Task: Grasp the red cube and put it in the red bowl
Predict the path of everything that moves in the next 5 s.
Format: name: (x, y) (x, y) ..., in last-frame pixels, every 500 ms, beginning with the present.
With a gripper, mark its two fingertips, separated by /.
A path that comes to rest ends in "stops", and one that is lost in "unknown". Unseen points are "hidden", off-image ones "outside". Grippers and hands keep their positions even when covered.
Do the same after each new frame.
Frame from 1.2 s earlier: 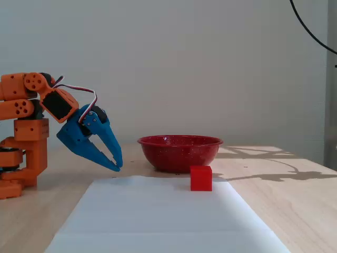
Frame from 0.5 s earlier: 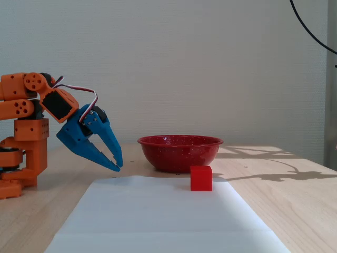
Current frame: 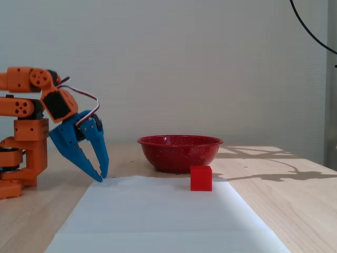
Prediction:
red cube: (201, 178) (201, 178) (201, 178) (201, 178) (201, 178) (201, 178) (201, 178) (201, 178) (199, 178) (190, 178) (185, 136)
blue gripper: (101, 181)/(104, 177) (113, 144)/(116, 141) (131, 128)/(142, 124) (149, 137)/(184, 126) (161, 150)/(214, 129) (170, 165)/(231, 138) (176, 180)/(237, 155) (178, 188)/(233, 168) (178, 188)/(219, 180) (178, 188)/(204, 185) (174, 147)/(199, 143)

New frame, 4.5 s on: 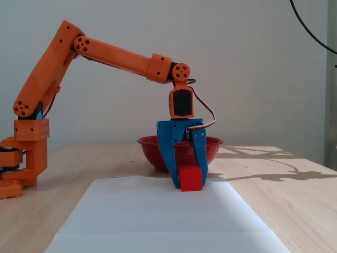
red cube: (190, 178) (185, 136) (171, 106) (168, 123) hidden hidden hidden hidden hidden hidden hidden
blue gripper: (178, 188)/(204, 185) (174, 147)/(199, 143) (162, 116)/(184, 111) (156, 118)/(176, 110) (157, 127)/(167, 122) (155, 106)/(159, 103) (139, 108)/(142, 103) (131, 149)/(133, 145) (128, 162)/(130, 157) (124, 167)/(126, 162) (118, 171)/(121, 167)

